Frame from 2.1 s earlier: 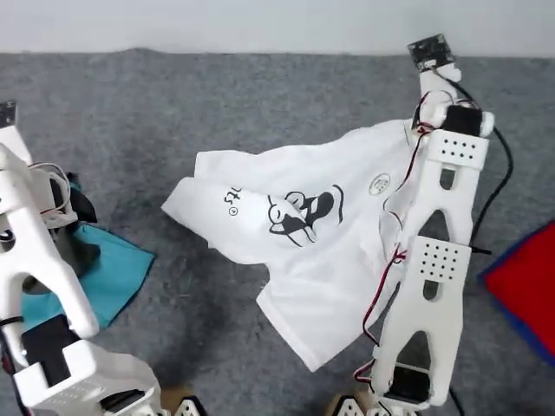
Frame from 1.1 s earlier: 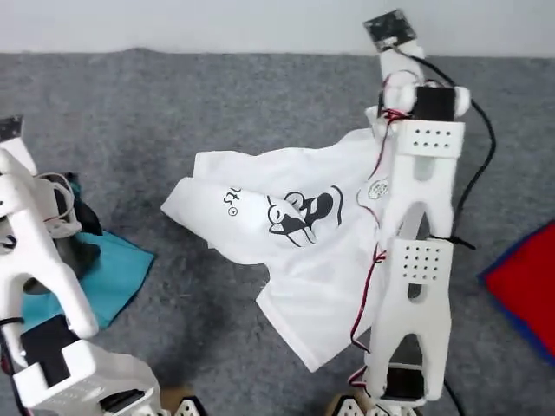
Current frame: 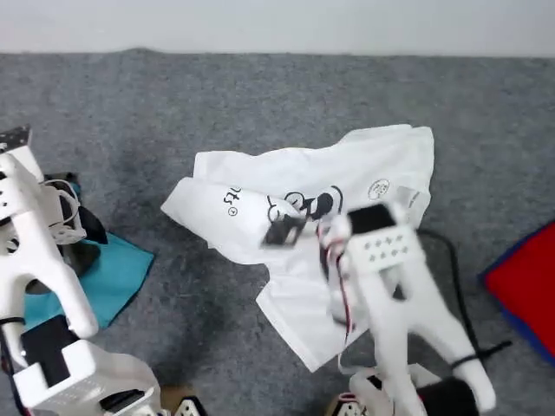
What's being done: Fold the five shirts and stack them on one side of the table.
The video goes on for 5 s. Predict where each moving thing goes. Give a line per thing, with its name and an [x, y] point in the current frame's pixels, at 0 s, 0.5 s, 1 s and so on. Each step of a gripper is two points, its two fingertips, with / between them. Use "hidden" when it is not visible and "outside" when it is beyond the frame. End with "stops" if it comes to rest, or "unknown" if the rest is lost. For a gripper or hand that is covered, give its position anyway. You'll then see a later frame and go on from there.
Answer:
left gripper: [107, 244]/[66, 252] [107, 244]/[66, 252] [107, 244]/[66, 252] [107, 244]/[66, 252] [122, 243]/[81, 250] [161, 241]/[118, 246] [197, 249]/[154, 251] [205, 270]/[169, 267] [193, 268]/[177, 265] [180, 276]/[175, 273] [173, 290]/[166, 287]
right gripper: [336, 310]/[343, 281] [309, 346]/[319, 320] [299, 364]/[310, 340] [306, 355]/[313, 342] [325, 349]/[329, 342] [361, 345]/[366, 338] [392, 341]/[396, 335] [396, 339]/[400, 332] [395, 339]/[400, 332] [388, 343]/[393, 336] [392, 312]/[395, 305]

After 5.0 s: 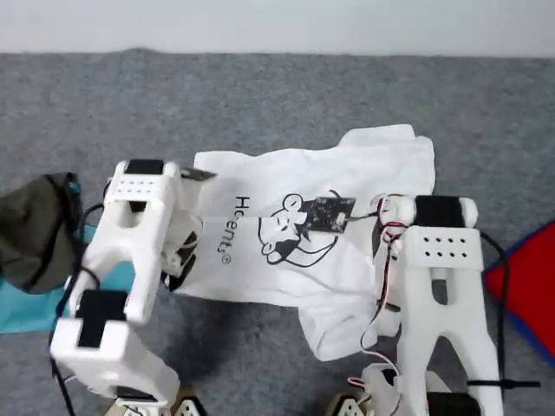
white printed T-shirt: [317, 237] [315, 236] [313, 244] [311, 248] [310, 249] [310, 249] [310, 249] [312, 248] [317, 234] [319, 218] [316, 203]
left gripper: [173, 290]/[166, 287] [168, 299]/[161, 296] [157, 305]/[150, 301] [154, 306]/[147, 302] [156, 303]/[148, 300] [156, 303]/[148, 300] [156, 303]/[148, 300] [156, 303]/[148, 300] [158, 290]/[150, 287] [177, 238]/[170, 235] [191, 194]/[180, 191]
right gripper: [392, 312]/[395, 305] [425, 316]/[429, 309] [434, 329]/[457, 312] [424, 327]/[453, 303] [388, 325]/[412, 297] [353, 330]/[371, 302] [352, 327]/[361, 299] [357, 320]/[362, 310] [399, 292]/[405, 286] [411, 255]/[418, 249] [410, 206]/[418, 201]

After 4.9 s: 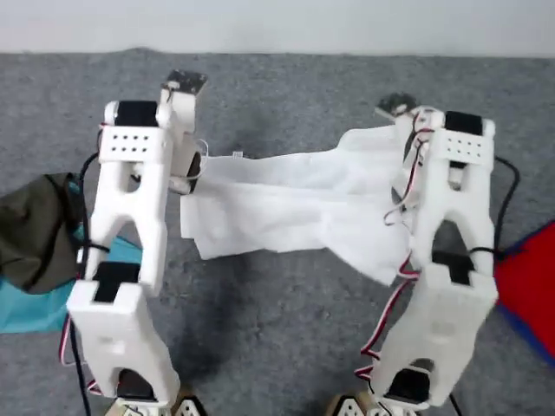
left gripper: [191, 193]/[184, 192] [194, 195]/[163, 191] [175, 215]/[141, 214] [156, 236]/[119, 237] [150, 251]/[111, 253] [162, 257]/[123, 257] [168, 260]/[130, 258] [173, 260]/[138, 258] [210, 263]/[172, 251] [238, 263]/[201, 244] [242, 250]/[213, 234]
right gripper: [409, 209]/[416, 204] [415, 196]/[423, 188] [395, 227]/[404, 207] [374, 258]/[385, 227] [367, 274]/[377, 239] [377, 268]/[388, 240] [398, 248]/[406, 233] [433, 218]/[439, 212] [446, 212]/[452, 206] [447, 216]/[453, 210] [443, 224]/[449, 218]

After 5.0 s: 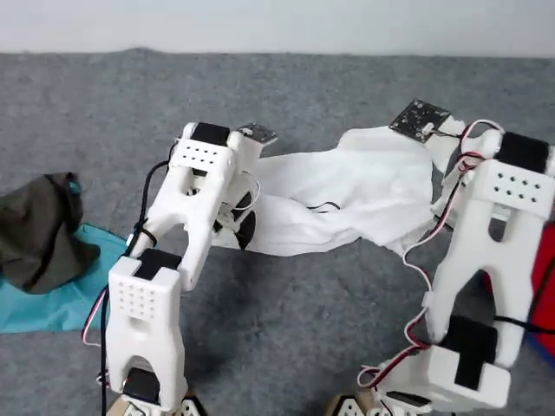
white printed T-shirt: [317, 198] [317, 198] [317, 198] [317, 198] [317, 198] [316, 198] [314, 199] [312, 199] [310, 196] [307, 185] [308, 187]
left gripper: [242, 250]/[213, 234] [226, 234]/[206, 221] [232, 233]/[196, 216] [226, 229]/[204, 218] [220, 225]/[212, 221] [208, 211]/[200, 207] [188, 235]/[180, 231] [192, 216]/[184, 213] [195, 189]/[188, 187] [204, 145]/[186, 146] [203, 149]/[173, 153]
right gripper: [443, 224]/[449, 218] [441, 226]/[447, 220] [438, 227]/[444, 221] [438, 227]/[444, 221] [438, 227]/[444, 221] [433, 235]/[439, 229] [443, 213]/[449, 207] [426, 198]/[432, 192] [413, 176]/[420, 171] [419, 149]/[432, 139] [427, 181]/[450, 166]

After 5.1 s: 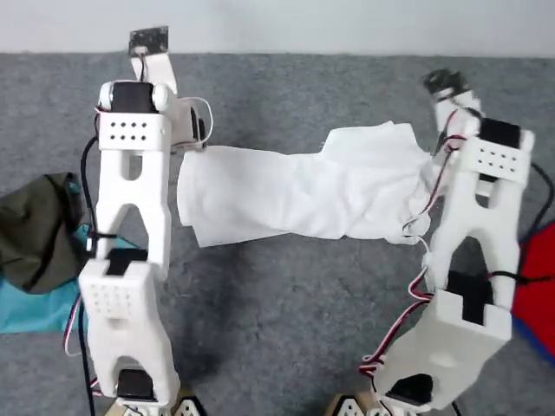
white printed T-shirt: [308, 187] [308, 187] [308, 187] [308, 187] [310, 188] [319, 192] [328, 196] stops
left gripper: [202, 150]/[171, 153] [179, 244]/[149, 239] [170, 260]/[139, 256] [164, 276]/[131, 271] [165, 283]/[133, 276] [168, 283]/[137, 276] [171, 283]/[141, 276] [191, 268]/[161, 260] [216, 249]/[186, 239] [232, 236]/[207, 227] [218, 243]/[211, 238]
right gripper: [429, 186]/[453, 172] [389, 227]/[413, 208] [391, 225]/[412, 207] [392, 226]/[411, 210] [394, 236]/[409, 223] [415, 236]/[426, 226] [436, 236]/[444, 229] [435, 236]/[442, 230] [429, 236]/[436, 230] [424, 236]/[431, 230] [423, 236]/[430, 230]

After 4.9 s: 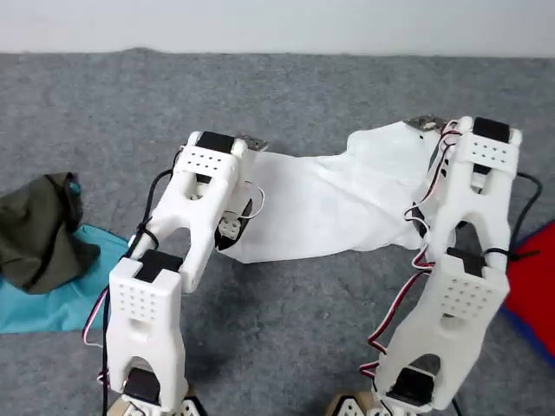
left gripper: [220, 250]/[212, 244] [211, 216]/[203, 211] [219, 225]/[209, 221] [229, 241]/[217, 236] [225, 240]/[215, 235] [221, 238]/[213, 234] [188, 221]/[181, 218] [197, 219]/[173, 215] [189, 204]/[148, 204] [185, 245]/[143, 242] [185, 267]/[141, 261]
right gripper: [423, 236]/[430, 230] [423, 236]/[430, 230] [423, 236]/[430, 230] [423, 236]/[430, 230] [423, 236]/[430, 230] [423, 236]/[430, 230] [423, 236]/[430, 230] [423, 236]/[430, 230] [401, 261]/[441, 237] [405, 254]/[440, 240] [417, 248]/[447, 239]

